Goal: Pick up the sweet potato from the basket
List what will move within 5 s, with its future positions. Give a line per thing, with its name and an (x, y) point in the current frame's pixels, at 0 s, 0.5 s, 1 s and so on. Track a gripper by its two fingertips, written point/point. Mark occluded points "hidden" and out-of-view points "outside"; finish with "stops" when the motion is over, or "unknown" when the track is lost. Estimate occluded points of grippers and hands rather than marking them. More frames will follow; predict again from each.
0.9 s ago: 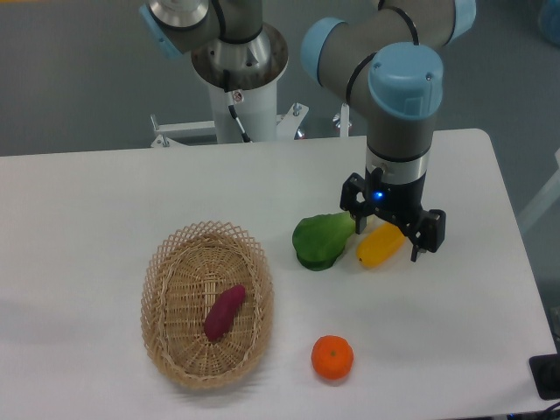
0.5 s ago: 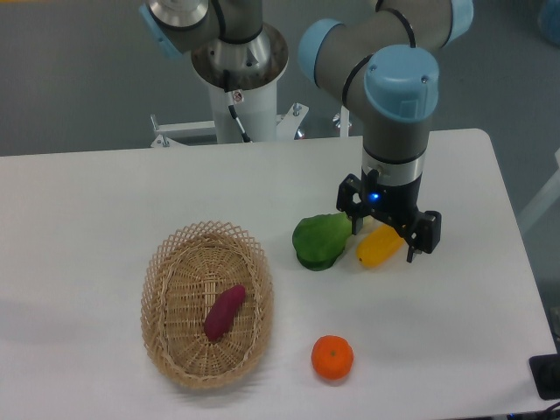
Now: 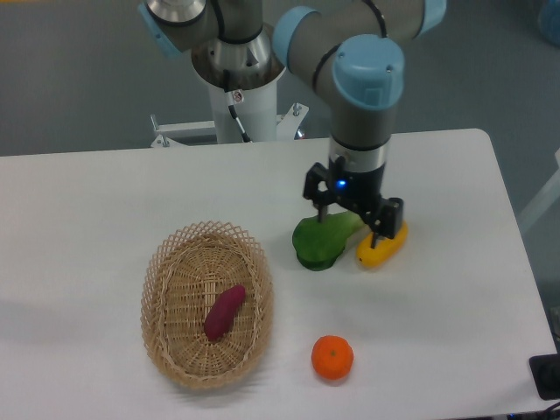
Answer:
purple sweet potato: (224, 312) (224, 312) (224, 312) (224, 312) (224, 312) (224, 312) (227, 313) (227, 314) (252, 319) (326, 295) (384, 271)
gripper: (376, 240)/(327, 217) (305, 266)/(255, 248) (260, 303)/(213, 284) (246, 318)/(204, 297) (241, 320)/(200, 299) (245, 322)/(204, 302) (236, 320)/(217, 310) (235, 321)/(217, 312) (257, 326)/(238, 317) (341, 300)/(319, 291) (399, 276)/(376, 266)

